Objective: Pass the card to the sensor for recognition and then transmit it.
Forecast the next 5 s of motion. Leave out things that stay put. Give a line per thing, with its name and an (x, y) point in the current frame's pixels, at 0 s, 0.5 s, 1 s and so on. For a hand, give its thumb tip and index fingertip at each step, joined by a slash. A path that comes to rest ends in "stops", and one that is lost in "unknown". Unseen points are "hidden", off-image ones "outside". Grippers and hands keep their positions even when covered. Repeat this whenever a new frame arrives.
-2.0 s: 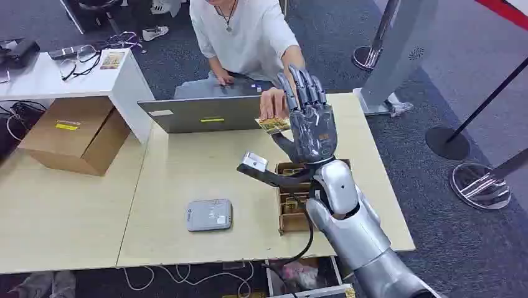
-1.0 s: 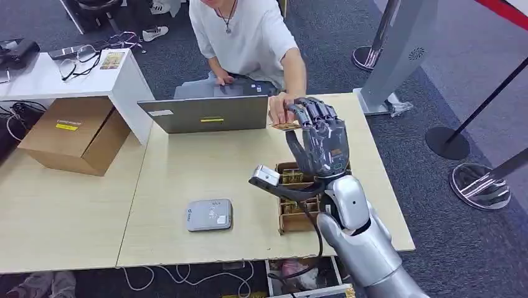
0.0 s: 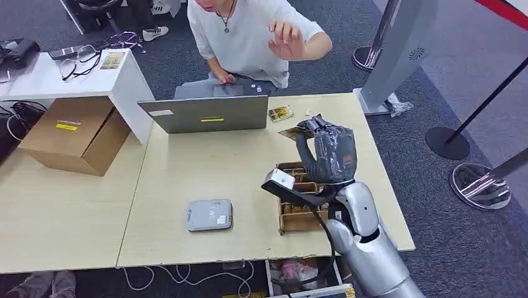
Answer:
yellow printed card: (295, 133) (261, 159) (236, 174) (208, 200) (197, 218) (200, 225) (214, 221) (217, 218) (219, 216) stops
robot hand: (299, 136)/(300, 126) (271, 157)/(270, 146) (247, 170)/(246, 158) (219, 193)/(217, 179) (208, 209)/(205, 194) (210, 216)/(209, 200) (223, 215)/(224, 198) (226, 214)/(231, 198) (227, 212)/(232, 198) stops
human hand on the right: (271, 44)/(271, 27) (276, 86)/(284, 91) (281, 104)/(288, 115) stops
human hand on the left: (235, 78)/(228, 83) (236, 78)/(229, 83) (237, 77)/(230, 83) (246, 77)/(238, 83) (248, 79)/(242, 84) (246, 82)/(242, 86) (249, 82)/(244, 86) (249, 82)/(243, 86) (245, 82)/(240, 86) stops

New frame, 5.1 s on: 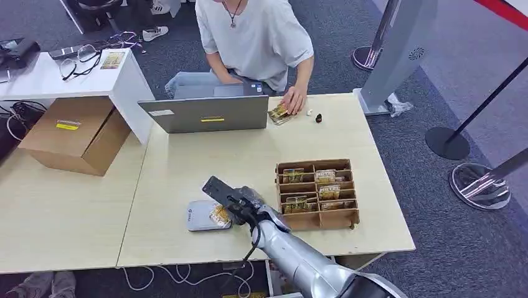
yellow printed card: (223, 214) (217, 218) (210, 203) (202, 176) (216, 140) (244, 99) (268, 63) (269, 48) (271, 41) (274, 67) (277, 93)
robot hand: (231, 211)/(235, 194) (226, 213)/(228, 196) (220, 197)/(221, 182) (213, 171)/(213, 157) (226, 139)/(225, 124) (251, 102)/(250, 87) (272, 76)/(270, 57) (272, 96)/(270, 57) (274, 115)/(272, 60) (285, 134)/(285, 81) (296, 152)/(298, 101)
human hand on the right: (280, 104)/(287, 113) (280, 105)/(286, 114) (276, 87)/(279, 99) (267, 57)/(269, 74) (262, 50)/(262, 65) (260, 58)/(258, 67) (261, 63)/(256, 66) (269, 51)/(261, 55) (276, 46)/(266, 51) (276, 68)/(271, 74) (277, 90)/(277, 97)

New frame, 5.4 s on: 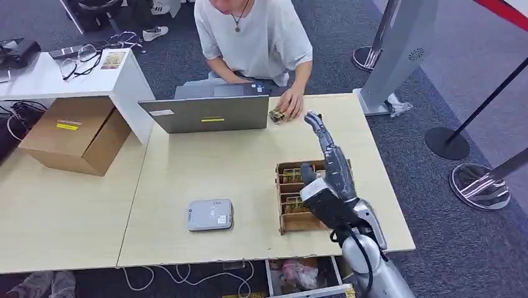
robot hand: (304, 167)/(308, 118) (315, 193)/(325, 143) (325, 219)/(341, 168) (332, 226)/(339, 173) (332, 223)/(329, 171) (328, 215)/(325, 165) (330, 208)/(326, 159) (331, 200)/(326, 154) (333, 193)/(331, 160) (331, 196)/(324, 163) (332, 199)/(326, 167)

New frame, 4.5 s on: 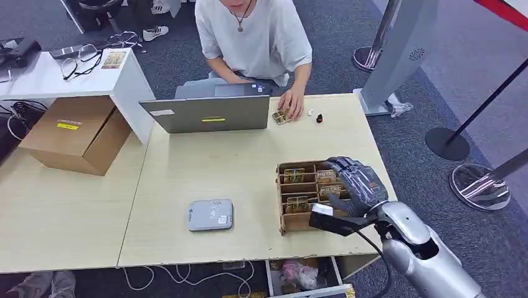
yellow card with white lettering: (329, 193) (329, 193) (329, 193) (329, 193) (330, 194) (330, 194) (331, 189) (333, 173) hidden hidden hidden
robot hand: (331, 196)/(324, 163) (332, 199)/(326, 167) (334, 201)/(328, 174) (337, 200)/(331, 177) (337, 196)/(333, 180) (337, 192)/(335, 182) (337, 187)/(333, 178) (335, 158)/(328, 150) (319, 112)/(312, 103) (303, 65)/(296, 57) (300, 60)/(293, 41)
human hand on the right: (278, 109)/(285, 114) (278, 109)/(285, 114) (278, 109)/(285, 114) (278, 108)/(285, 114) (278, 108)/(285, 114) (278, 108)/(284, 114) (278, 108)/(284, 114) (280, 102)/(286, 111) (285, 83)/(287, 91) (289, 63)/(288, 71) (280, 51)/(278, 60)
human hand on the left: (253, 82)/(247, 86) (252, 82)/(246, 86) (252, 82)/(246, 86) (252, 82)/(246, 86) (252, 82)/(246, 86) (252, 82)/(246, 86) (252, 82)/(246, 86) (251, 81)/(245, 86) (246, 81)/(238, 86) (241, 80)/(232, 86) (239, 80)/(230, 87)

